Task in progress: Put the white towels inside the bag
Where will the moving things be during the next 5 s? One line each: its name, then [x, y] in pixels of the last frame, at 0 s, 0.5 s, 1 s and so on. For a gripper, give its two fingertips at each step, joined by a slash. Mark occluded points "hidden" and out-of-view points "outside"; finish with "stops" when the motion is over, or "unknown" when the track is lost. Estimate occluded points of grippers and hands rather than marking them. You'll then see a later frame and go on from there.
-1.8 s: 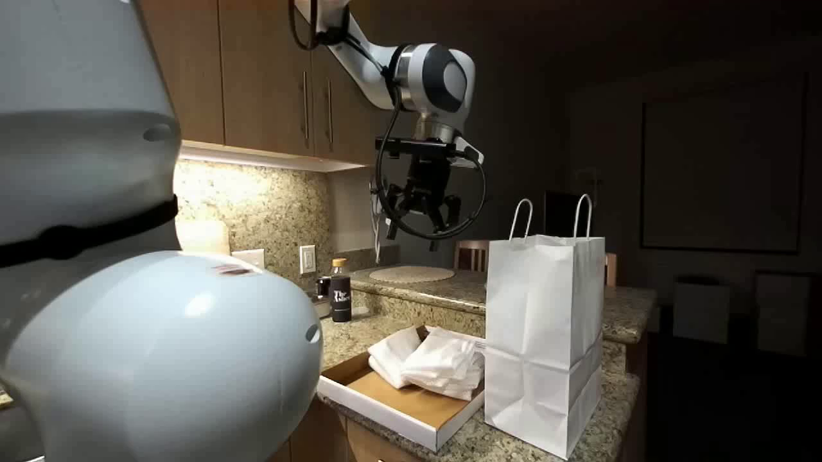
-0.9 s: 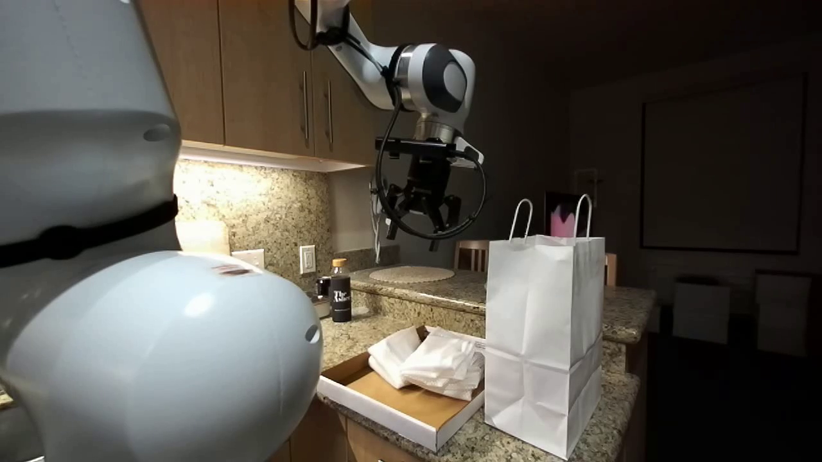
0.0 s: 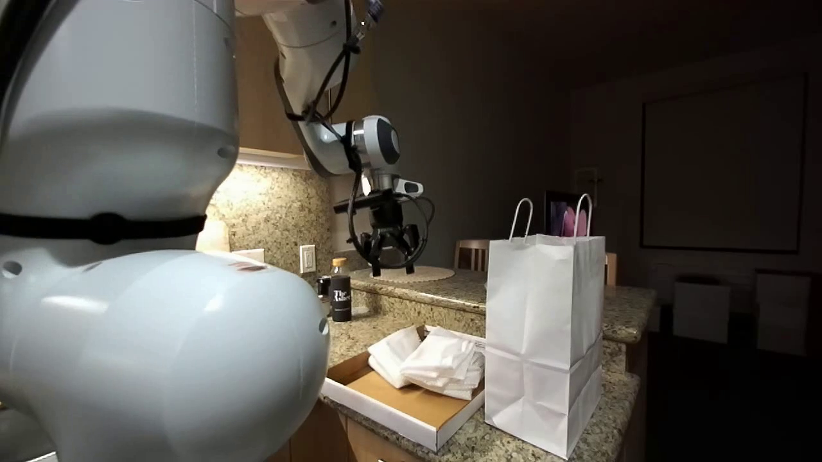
gripper: [410, 273]/[379, 276] [426, 320]/[400, 324] [430, 345]/[406, 347] [445, 346]/[426, 349] [448, 343]/[430, 347] [454, 337]/[435, 345] [451, 337]/[433, 345] [458, 346]/[439, 354] [466, 351]/[447, 359] [476, 359]/[458, 369] [464, 366]/[452, 371]

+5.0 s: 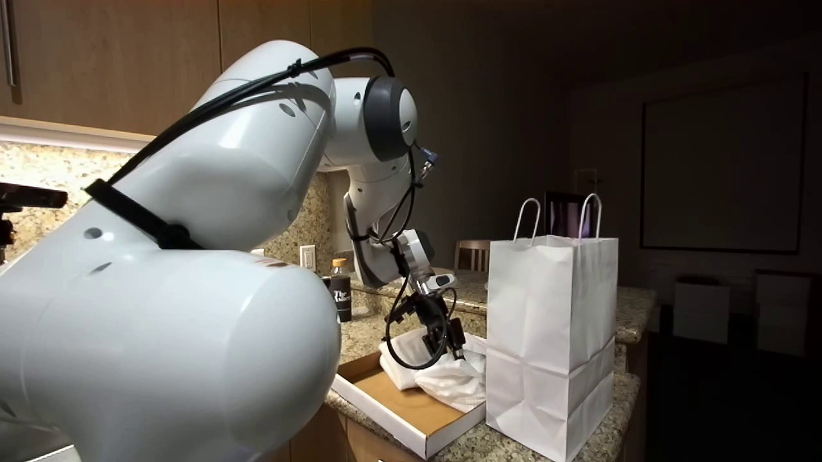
white towel: [443, 366] [438, 361] [435, 350] [423, 321] [416, 263] [431, 196] [516, 128] [577, 148] [570, 178] [557, 205] [559, 227]
gripper: [464, 366]/[452, 371] [450, 369]/[446, 370] [444, 342]/[441, 342] [428, 290]/[425, 290] [420, 242]/[416, 242] [435, 167]/[430, 167] [516, 96]/[509, 97] [577, 112]/[570, 113] [572, 160]/[565, 161] [549, 179]/[541, 180] [552, 195]/[537, 196]

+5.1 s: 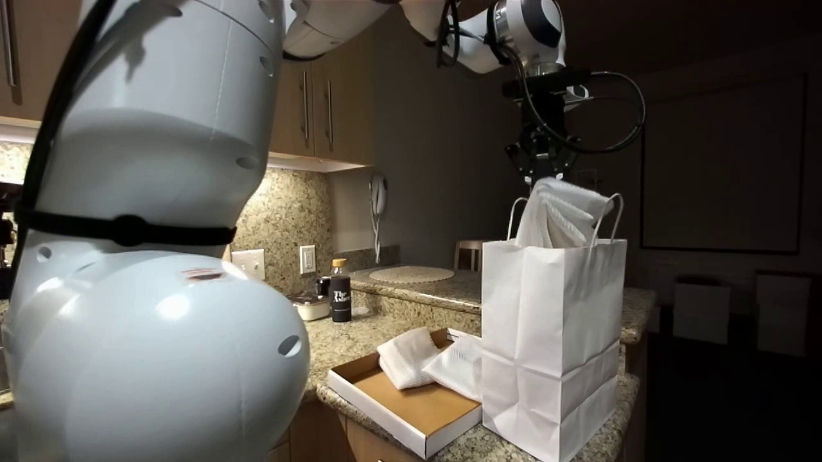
gripper: [554, 195]/[537, 196] [554, 171]/[515, 174] [485, 158]/[445, 160] [431, 211]/[398, 209] [431, 293]/[401, 287] [454, 326]/[428, 322] [462, 350]/[438, 347] [462, 351]/[440, 350] [476, 357]/[455, 358] [473, 360]/[463, 361] [468, 351]/[466, 352]

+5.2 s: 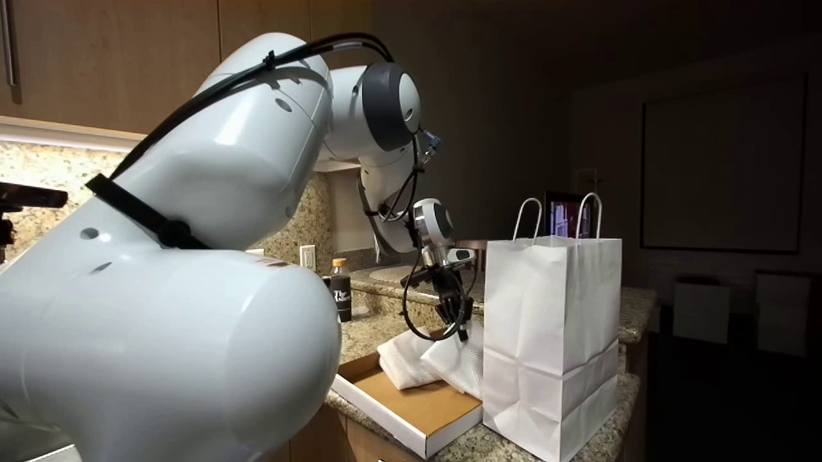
white towel: [459, 358] [441, 304] [425, 244] [447, 161] [521, 122] [562, 170] [560, 200] [548, 219] [543, 227] hidden hidden
gripper: [465, 340]/[462, 340] [444, 287]/[441, 287] [427, 218]/[423, 219] [446, 134]/[442, 135] [522, 91]/[518, 92] [561, 144]/[556, 144] [560, 174]/[556, 175] [548, 196]/[543, 196] [546, 205]/[532, 204] [548, 180]/[511, 178] [462, 169]/[422, 169]

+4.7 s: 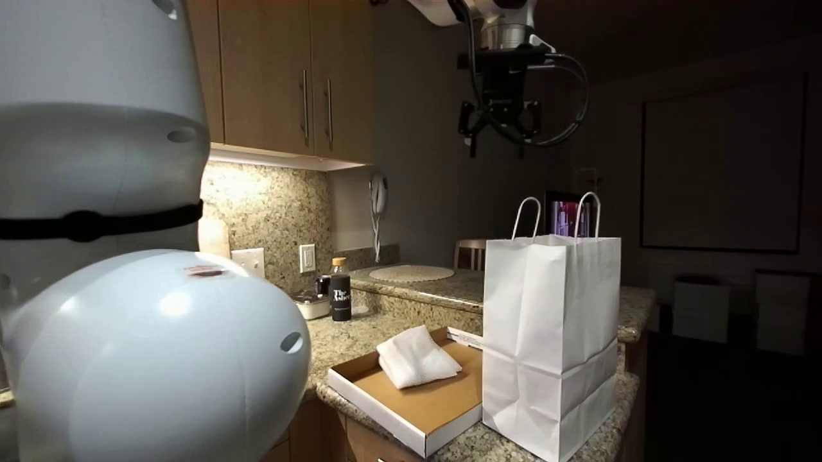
white towel: [416, 359] [416, 359] [416, 359] [416, 359] [417, 358] [419, 357] [420, 355] [425, 357] [426, 357] [419, 322] [412, 287]
shallow cardboard box: [417, 389] [417, 389] [417, 389] [417, 389] [419, 387] [421, 385] [423, 382] [433, 380] stops
gripper: [519, 161]/[475, 160] [427, 199]/[389, 201] [413, 277]/[376, 280] [432, 295]/[397, 298] [420, 316]/[384, 320] [415, 360]/[378, 369] [421, 364]/[388, 381] [423, 368]/[402, 380] [421, 371]/[415, 374] [417, 358]/[413, 359] [407, 305]/[403, 305]

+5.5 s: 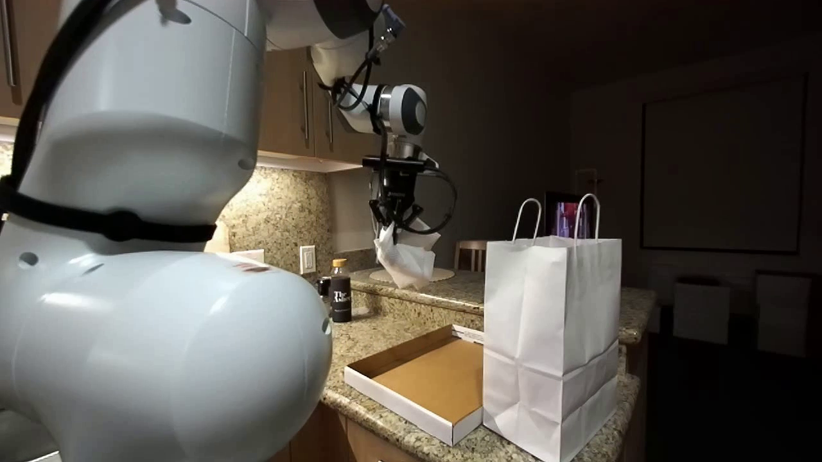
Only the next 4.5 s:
white towel: [406, 254] [456, 227] [506, 200] [547, 195] [549, 185] [549, 171] [556, 188] [563, 205] [573, 214] [580, 193]
gripper: [394, 242]/[390, 242] [423, 183]/[419, 183] [490, 148]/[485, 148] [527, 192]/[522, 192] [527, 190]/[521, 189] [534, 155]/[529, 154] [543, 163]/[538, 162] [542, 199]/[537, 197] [550, 219]/[545, 217] [553, 189]/[547, 187]

